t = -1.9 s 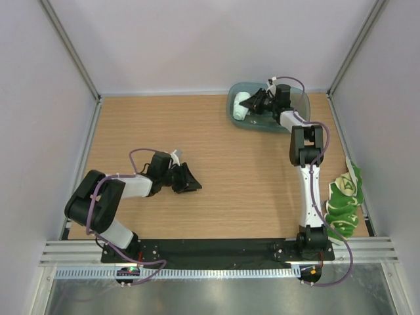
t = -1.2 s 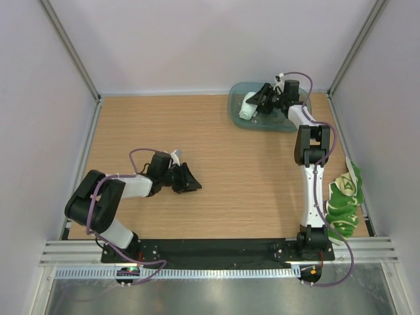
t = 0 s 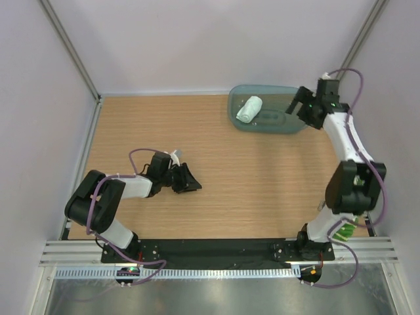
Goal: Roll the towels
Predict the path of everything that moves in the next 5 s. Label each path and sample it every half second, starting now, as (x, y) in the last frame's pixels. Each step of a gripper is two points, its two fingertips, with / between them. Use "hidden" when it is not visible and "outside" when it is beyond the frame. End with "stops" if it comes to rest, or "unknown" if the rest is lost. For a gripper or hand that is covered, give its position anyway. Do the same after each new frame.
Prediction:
green and yellow patterned towel: (344, 203) (344, 203) (344, 203) (344, 203) (341, 201) (321, 192) (282, 185) (234, 187) (231, 184) stops
robot's left gripper: (196, 189)/(201, 187) (197, 189)/(201, 187) (197, 189)/(201, 187) (197, 189)/(201, 187) (197, 189)/(201, 187) (185, 188)/(188, 186) (144, 169)/(153, 167) (132, 175)/(154, 171) (148, 184)/(168, 179) (163, 195)/(175, 191) (173, 198)/(174, 197)
robot's right gripper: (287, 112)/(306, 122) (339, 163)/(354, 182) (348, 175)/(359, 196) (347, 182)/(347, 182) (334, 171)/(334, 171) (300, 145)/(301, 145) (245, 142)/(245, 143) (164, 179)/(182, 176) (233, 150)/(253, 154) (259, 165)/(280, 170) (262, 166)/(283, 172)

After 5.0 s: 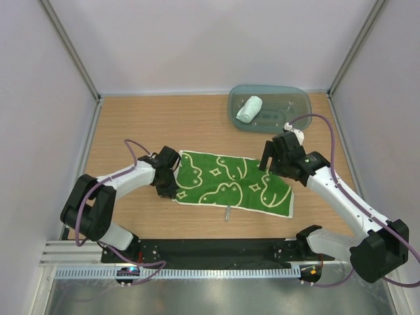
green and yellow patterned towel: (231, 184) (220, 185) (212, 186) (212, 186) (212, 187) (208, 179) (205, 172) (213, 128) (213, 177) stops
robot's left gripper: (173, 197)/(174, 197) (155, 193)/(155, 193) (154, 199)/(154, 199) (154, 199)/(154, 199) (154, 199)/(154, 199) (154, 184)/(154, 184) (149, 153)/(149, 153) (157, 121)/(157, 121) (149, 188)/(159, 182) (148, 197)/(160, 189) (149, 202)/(159, 195)
robot's right gripper: (262, 166)/(283, 172) (264, 181)/(284, 187) (258, 209)/(274, 214) (264, 219)/(275, 222) (268, 221)/(269, 222) (266, 196)/(266, 196) (267, 157)/(267, 157) (269, 117)/(269, 117) (265, 184)/(278, 191) (265, 179)/(281, 187) (264, 180)/(279, 187)

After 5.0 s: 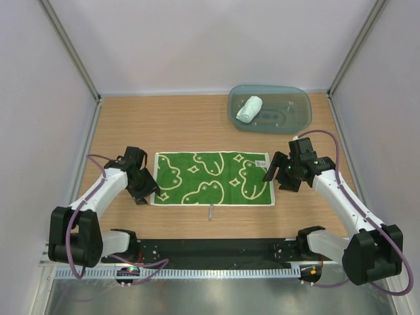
green and yellow patterned towel: (213, 179) (213, 179) (213, 179) (213, 179) (213, 179) (213, 179) (213, 179) (212, 177) (211, 175) (211, 170) (212, 167)
robot's left gripper: (149, 202)/(159, 195) (148, 203)/(155, 198) (151, 203)/(157, 199) (153, 202)/(154, 201) (153, 200)/(153, 200) (154, 200)/(154, 200) (154, 200)/(154, 200) (153, 196)/(153, 196) (151, 183)/(151, 183) (151, 169)/(151, 169) (154, 158)/(154, 158)
robot's right gripper: (264, 180)/(279, 187) (263, 180)/(279, 187) (263, 181)/(278, 188) (263, 182)/(279, 188) (263, 189)/(277, 196) (268, 199)/(278, 205) (272, 202)/(272, 202) (274, 199)/(274, 199) (272, 182)/(272, 182) (270, 162)/(270, 162) (270, 156)/(270, 156)

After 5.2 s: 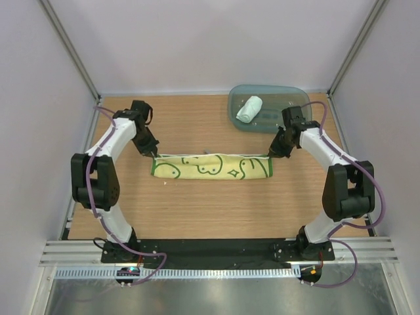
robot's left gripper: (155, 157)/(155, 157) (157, 154)/(157, 154) (153, 157)/(157, 155) (140, 152)/(153, 146) (151, 158)/(155, 156) (160, 179)/(162, 178) (158, 182)/(160, 181) (162, 171)/(164, 170) (161, 175)/(163, 174) (161, 175)/(162, 174) (159, 175)/(160, 175)
robot's right gripper: (270, 156)/(270, 156) (268, 155)/(268, 155) (270, 156)/(270, 156) (264, 145)/(279, 153) (263, 149)/(267, 152) (260, 169)/(260, 169) (263, 170)/(264, 171) (258, 163)/(262, 165) (221, 167)/(221, 167) (185, 177)/(185, 177) (180, 180)/(180, 180)

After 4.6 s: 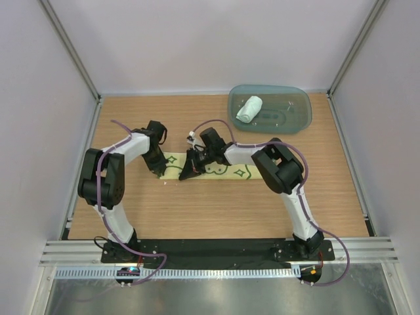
robot's left gripper: (161, 175)/(162, 174) (158, 175)/(159, 175) (158, 175)/(158, 175) (155, 175)/(155, 175) (154, 175)/(154, 175) (153, 175)/(153, 175) (153, 175)/(153, 175) (154, 175)/(154, 175) (152, 175)/(156, 173) (144, 158)/(155, 153) (138, 163)/(150, 159)
robot's right gripper: (180, 179)/(180, 179) (183, 180)/(184, 180) (200, 181)/(200, 181) (223, 177)/(223, 177) (236, 173)/(236, 173) (247, 171)/(247, 171) (257, 178)/(257, 178) (266, 178)/(266, 179) (274, 169)/(276, 172) (274, 177)/(280, 184) (267, 177)/(272, 184)

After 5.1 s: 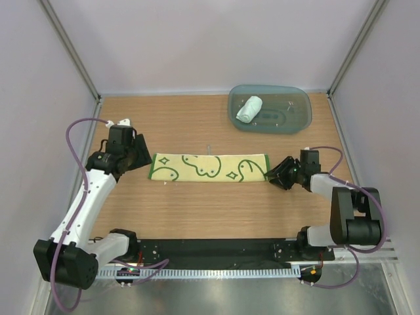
green and yellow patterned towel: (210, 168) (209, 166) (216, 166) (226, 167) (226, 167) (226, 167) (218, 166) (209, 166) (203, 166) (197, 169) (190, 171)
robot's right gripper: (266, 175)/(271, 181) (268, 175)/(269, 176) (285, 174)/(285, 174) (282, 170)/(291, 180) (284, 168)/(288, 173) (287, 174)/(287, 174) (264, 155)/(265, 155) (225, 144)/(226, 144) (197, 151)/(198, 151) (180, 166)/(181, 166) (168, 173)/(171, 173)

